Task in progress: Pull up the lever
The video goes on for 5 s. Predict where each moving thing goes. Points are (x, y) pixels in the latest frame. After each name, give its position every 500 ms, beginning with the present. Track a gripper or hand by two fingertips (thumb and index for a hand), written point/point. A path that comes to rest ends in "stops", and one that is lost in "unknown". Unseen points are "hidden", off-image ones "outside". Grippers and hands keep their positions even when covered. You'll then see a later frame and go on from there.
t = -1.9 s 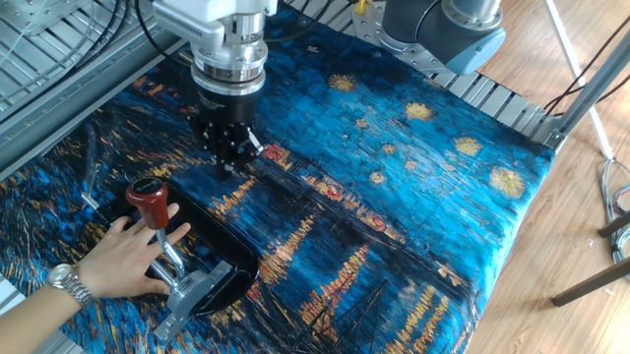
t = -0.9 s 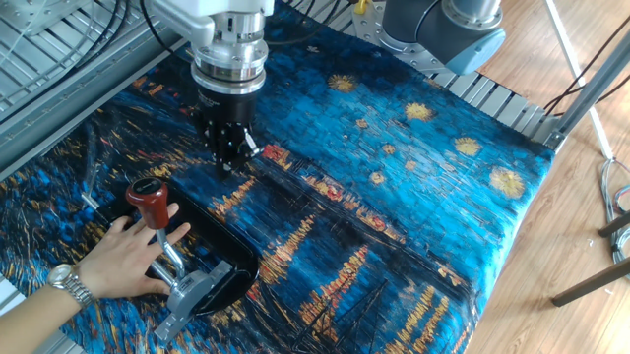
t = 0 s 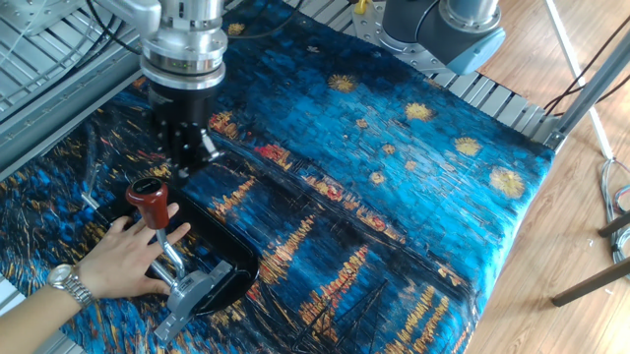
lever with red-brown knob: (156, 220) (153, 223) (144, 229) (133, 239) (126, 246) (119, 254) (113, 261) (107, 268) (102, 274) (100, 279) (96, 286)
gripper: (183, 181)/(182, 181) (162, 196)/(161, 196) (142, 204)/(142, 203) (128, 218)/(128, 217) (120, 226)/(120, 225) (112, 234)/(111, 234) (107, 244)/(106, 243) (100, 252)/(99, 252) (95, 257)/(94, 257) (93, 264)/(92, 264) (91, 271)/(90, 270)

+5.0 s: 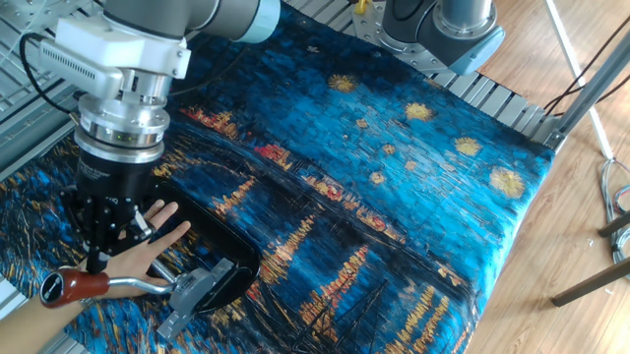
human hand: (173, 287)/(189, 223) (173, 287)/(189, 223) (173, 287)/(189, 223) (172, 287)/(188, 224) (161, 300)/(176, 233) (83, 319)/(105, 270) outside outside outside outside outside
gripper: (91, 269)/(90, 269) (93, 276)/(93, 275) (95, 277)/(94, 276) (95, 274)/(94, 273) (122, 248)/(121, 248) (159, 208)/(158, 208) (182, 171)/(181, 170) (192, 139)/(191, 139) (190, 136)/(189, 135) (188, 141)/(187, 140) (197, 134)/(196, 134)

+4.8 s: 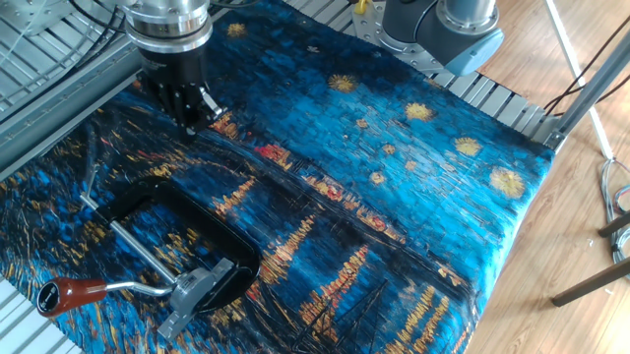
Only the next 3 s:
gripper: (193, 138)/(192, 138) (204, 129)/(203, 128) (211, 122)/(210, 121) (229, 115)/(228, 115) (224, 106)/(223, 105) (203, 109)/(203, 108) (190, 116)/(189, 116)

